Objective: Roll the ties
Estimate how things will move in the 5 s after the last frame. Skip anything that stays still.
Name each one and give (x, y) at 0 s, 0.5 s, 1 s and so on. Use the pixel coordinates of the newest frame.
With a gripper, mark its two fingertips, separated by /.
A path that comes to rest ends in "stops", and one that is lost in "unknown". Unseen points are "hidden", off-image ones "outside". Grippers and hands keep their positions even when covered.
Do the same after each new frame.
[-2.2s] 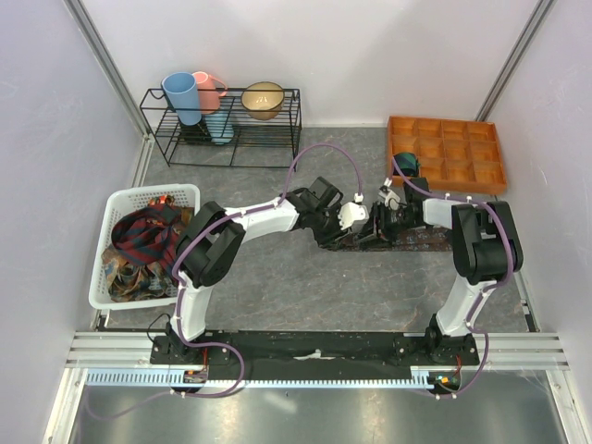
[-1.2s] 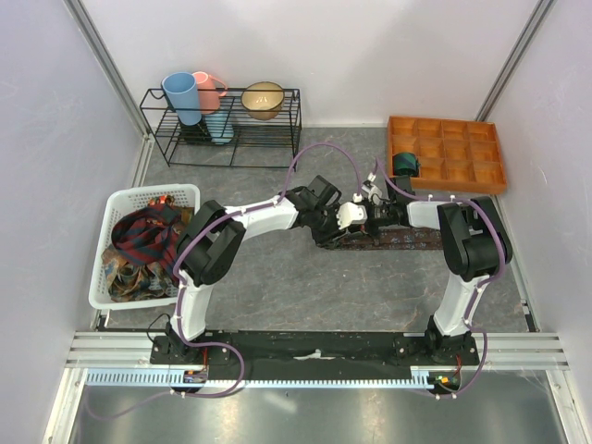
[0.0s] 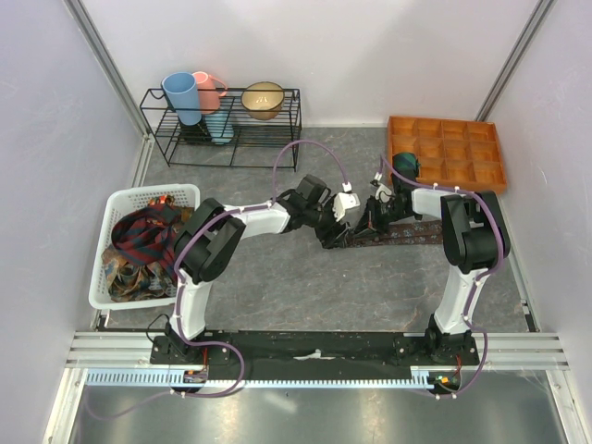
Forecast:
brown patterned tie: (392, 235) (392, 237) (391, 242) (390, 245) (390, 245) (391, 245) (388, 242) (382, 241) (378, 241) stops
robot's left gripper: (341, 228)/(347, 245) (345, 234)/(348, 241) (335, 238)/(337, 246) (334, 239)/(335, 247) (334, 237)/(336, 250) (333, 232)/(337, 248) (342, 230)/(346, 248) (333, 239)/(337, 252) (328, 238)/(330, 249) stops
robot's right gripper: (353, 237)/(353, 237) (353, 237)/(353, 237) (349, 230)/(359, 235) (336, 233)/(342, 237) (344, 238)/(344, 238) (355, 243)/(355, 243) (354, 243)/(354, 243) (340, 244)/(340, 244) (335, 240)/(339, 240) (337, 238)/(345, 242) (335, 243)/(335, 243)

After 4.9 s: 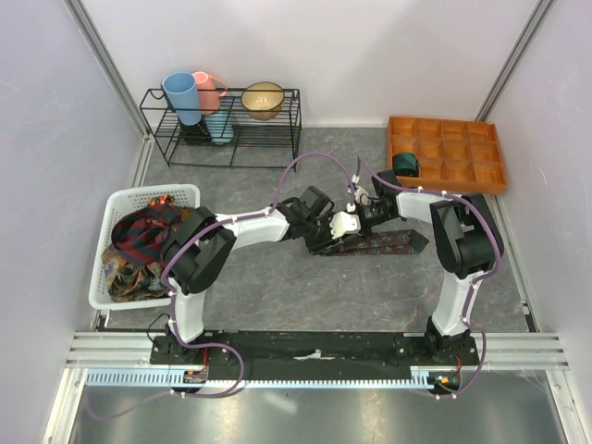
brown patterned tie: (376, 242) (376, 242) (375, 242) (372, 243) (372, 246) (371, 247) (370, 248) (369, 249) (369, 250) (367, 250) (362, 244)
robot's left gripper: (327, 240)/(329, 251) (328, 213)/(337, 241) (330, 220)/(338, 248) (332, 227)/(337, 252) (329, 235)/(333, 256) (330, 243)/(332, 256) (328, 244)/(329, 257) (327, 244)/(329, 256) (328, 239)/(332, 260) (333, 237)/(337, 257) (328, 237)/(331, 247)

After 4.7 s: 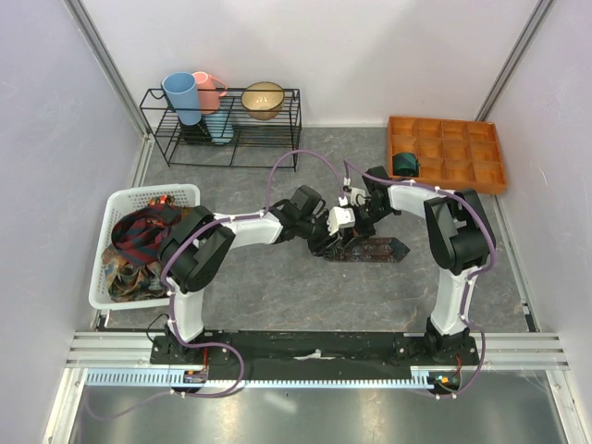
robot's right gripper: (342, 247)/(342, 247) (338, 239)/(341, 239) (349, 244)/(354, 245) (349, 243)/(354, 245) (338, 230)/(346, 234) (339, 238)/(339, 238) (349, 244)/(349, 244) (352, 245)/(352, 245) (350, 245)/(350, 245) (350, 241)/(356, 243) (345, 236)/(352, 241)

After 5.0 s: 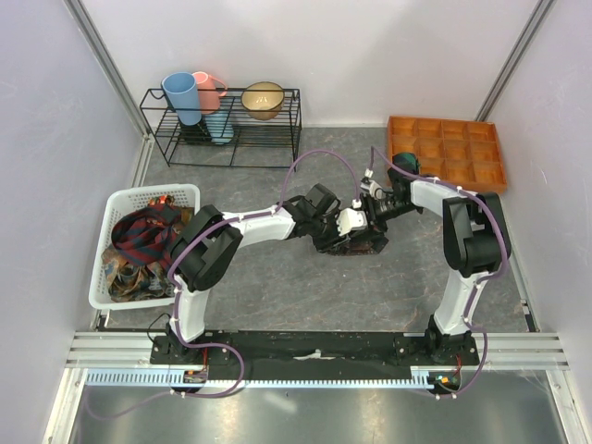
robot's left gripper: (335, 239)/(337, 250) (335, 240)/(337, 251) (341, 235)/(344, 255) (351, 233)/(353, 253) (350, 237)/(351, 254) (346, 244)/(346, 252) (344, 246)/(344, 253) (343, 247)/(344, 255) (342, 246)/(344, 256) (346, 242)/(349, 258) (349, 248)/(350, 256)
robot's right gripper: (345, 236)/(352, 241) (346, 241)/(346, 241) (355, 247)/(355, 247) (358, 246)/(358, 246) (359, 248)/(359, 248) (363, 241)/(369, 243) (349, 237)/(357, 241) (348, 241)/(355, 244) (351, 246)/(351, 246) (355, 250)/(355, 250) (359, 248)/(366, 250)

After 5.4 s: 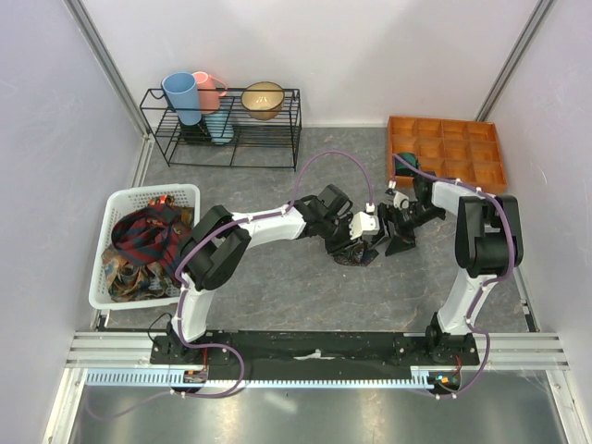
brown patterned tie: (354, 253) (352, 253) (350, 252) (349, 251) (349, 252) (350, 253) (353, 251) (358, 245) (396, 205) (443, 162) (442, 163)
robot's left gripper: (349, 248)/(350, 256) (349, 248)/(350, 256) (349, 248)/(349, 256) (349, 247)/(349, 256) (348, 247)/(349, 256) (344, 240)/(346, 266) (348, 250)/(347, 271) (347, 246)/(346, 274) (335, 220)/(339, 248) (326, 217)/(333, 243) (320, 222)/(328, 247)
robot's right gripper: (369, 247)/(385, 253) (357, 246)/(367, 253) (351, 244)/(359, 249) (349, 244)/(357, 251) (356, 248)/(356, 248) (356, 251)/(356, 251) (356, 250)/(356, 250) (358, 245)/(358, 245) (401, 198)/(401, 198) (460, 158)/(460, 158) (448, 159)/(448, 159)

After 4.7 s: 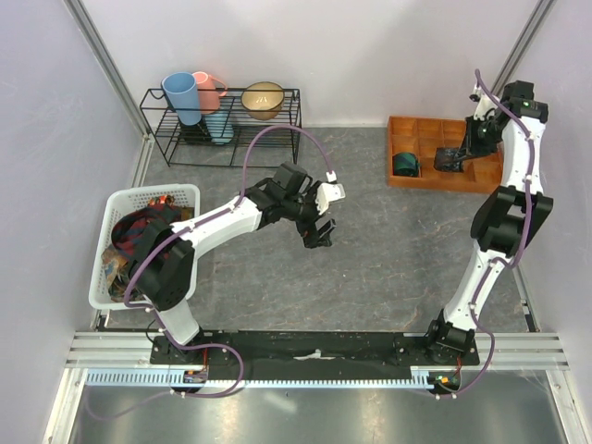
brown patterned tie: (449, 160) (438, 164) (434, 166) stops
robot's right gripper: (458, 158)/(458, 158) (443, 161)/(443, 161) (443, 169)/(443, 169) (442, 170)/(442, 170) (436, 169)/(439, 170) (437, 162)/(447, 165) (441, 152)/(454, 155) (424, 151)/(446, 155) (423, 156)/(444, 160) (426, 161)/(438, 163) (434, 161)/(442, 163)

